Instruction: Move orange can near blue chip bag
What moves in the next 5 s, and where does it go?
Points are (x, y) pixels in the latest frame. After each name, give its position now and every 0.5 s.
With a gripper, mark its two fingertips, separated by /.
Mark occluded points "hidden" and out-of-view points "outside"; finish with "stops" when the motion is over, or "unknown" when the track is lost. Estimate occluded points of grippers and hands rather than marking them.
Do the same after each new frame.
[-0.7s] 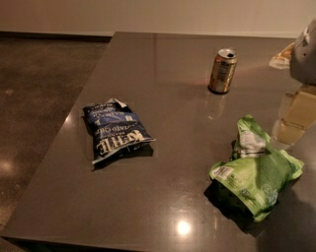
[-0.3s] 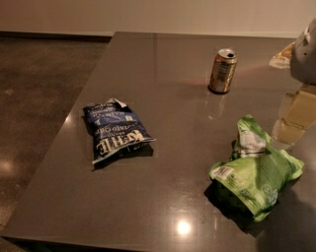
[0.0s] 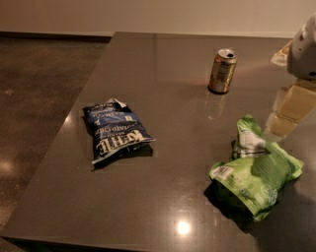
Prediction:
orange can: (223, 71) (223, 71) (223, 71) (223, 71) (223, 71) (223, 71) (224, 70) (223, 69) (212, 69) (194, 73) (177, 79)
robot gripper: (270, 137)/(274, 61) (252, 116)/(275, 56) (238, 99)/(273, 52) (226, 86)/(267, 48) (217, 79)/(260, 45) (213, 75)/(251, 46) (215, 70)/(237, 52) (216, 67)/(226, 56) (205, 67)/(215, 56) (187, 72)/(196, 59) (171, 80)/(179, 66)

